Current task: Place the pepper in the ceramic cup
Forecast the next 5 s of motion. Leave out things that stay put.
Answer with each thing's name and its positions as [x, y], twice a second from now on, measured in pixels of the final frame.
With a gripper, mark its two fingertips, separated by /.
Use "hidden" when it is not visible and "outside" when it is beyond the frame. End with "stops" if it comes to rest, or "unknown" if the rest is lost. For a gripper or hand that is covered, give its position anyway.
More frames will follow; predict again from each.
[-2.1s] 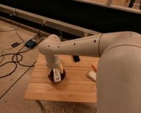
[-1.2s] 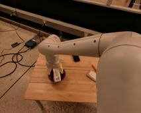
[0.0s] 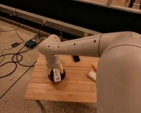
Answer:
white rectangular sponge: [94, 76] [94, 76] [94, 76] [94, 76] [94, 76] [94, 76] [94, 76] [94, 76] [93, 75] [95, 73] hidden
robot's right gripper: [49, 75]/[63, 73] [49, 74]/[63, 73] [59, 73]/[72, 70] [74, 72]/[84, 67] [82, 72]/[91, 67] [85, 72]/[95, 68] [88, 71]/[97, 67] [89, 71]/[99, 67] [91, 71]/[100, 68] [92, 70]/[101, 67] [95, 68]/[98, 67]

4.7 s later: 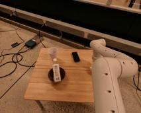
orange pepper: hidden hidden hidden hidden hidden [71, 50] [64, 49] [56, 48] [51, 46] [49, 46] [50, 48]
white rectangular sponge: [97, 71] hidden hidden hidden [81, 60] hidden hidden hidden [78, 63] hidden hidden
robot's right gripper: [93, 69]/[100, 67] [96, 67]/[97, 67] [94, 63]/[95, 63] [85, 57]/[86, 57] [76, 52]/[77, 52] [69, 49]/[70, 48] [59, 46]/[59, 45] [51, 45]/[52, 45] [46, 43]/[46, 43] [45, 43]/[46, 43] [47, 45]/[48, 45]

